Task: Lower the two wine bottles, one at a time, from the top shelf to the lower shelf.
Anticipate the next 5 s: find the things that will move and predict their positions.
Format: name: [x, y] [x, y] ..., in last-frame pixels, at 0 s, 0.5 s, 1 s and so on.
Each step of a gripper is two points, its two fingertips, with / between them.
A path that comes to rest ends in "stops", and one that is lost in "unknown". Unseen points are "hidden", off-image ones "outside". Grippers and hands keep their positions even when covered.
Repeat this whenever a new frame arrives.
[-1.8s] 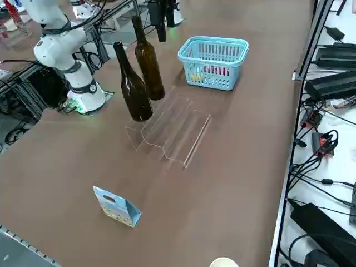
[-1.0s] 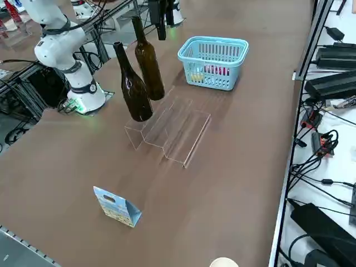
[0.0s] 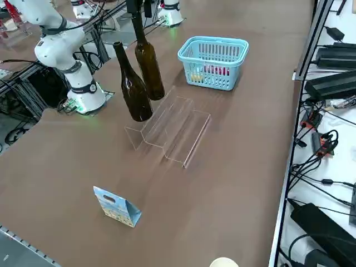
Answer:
straight-shouldered brown wine bottle: [149, 63] [149, 63] [149, 63] [150, 63] [151, 63] [162, 68] [183, 78] [198, 87] [196, 90] [195, 92] [193, 95]
gripper: [139, 29]/[149, 17] [135, 31]/[144, 20] [134, 32]/[142, 23] [136, 32]/[140, 27] [136, 32]/[140, 27] [148, 31]/[152, 26] [176, 44]/[177, 39] [194, 59]/[194, 54] [195, 64]/[195, 59] [193, 67]/[193, 62] [191, 70]/[191, 63]

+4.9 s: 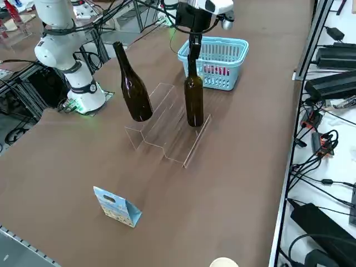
gripper: [191, 70]/[191, 64] [192, 68]/[191, 58] [190, 52]/[190, 40] [161, 31]/[164, 19] [129, 35]/[137, 22] [116, 53]/[125, 38] [115, 56]/[124, 42] [115, 60]/[123, 46] [116, 60]/[123, 48] [116, 60]/[123, 49] [117, 61]/[122, 51]

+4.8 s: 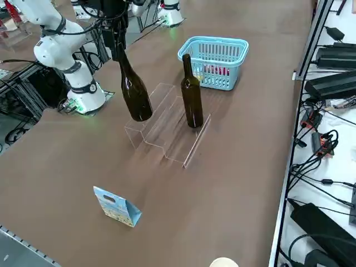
slope-shouldered dark wine bottle: [134, 87] [137, 87] [139, 86] [151, 90] [173, 98] [181, 107] [183, 115] [182, 119] [182, 121] stops
gripper: [116, 60]/[123, 50] [117, 60]/[121, 53] [119, 60]/[123, 53] [132, 55]/[135, 49] [161, 66]/[159, 60] [175, 84]/[172, 78] [176, 93]/[173, 86] [177, 97]/[173, 90] [177, 100]/[174, 93] [178, 103]/[174, 95] [183, 93]/[175, 77]

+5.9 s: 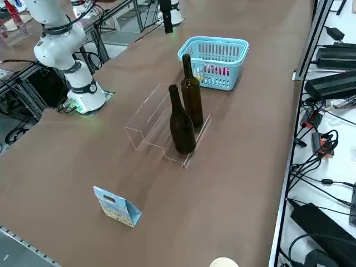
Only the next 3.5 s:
gripper: [168, 31]/[168, 20] [161, 10]/outside [160, 16]/[171, 4] [164, 22]/[175, 10] [167, 25]/[178, 13] [170, 33]/[181, 20] [173, 36]/[184, 23] [176, 45]/[186, 31]

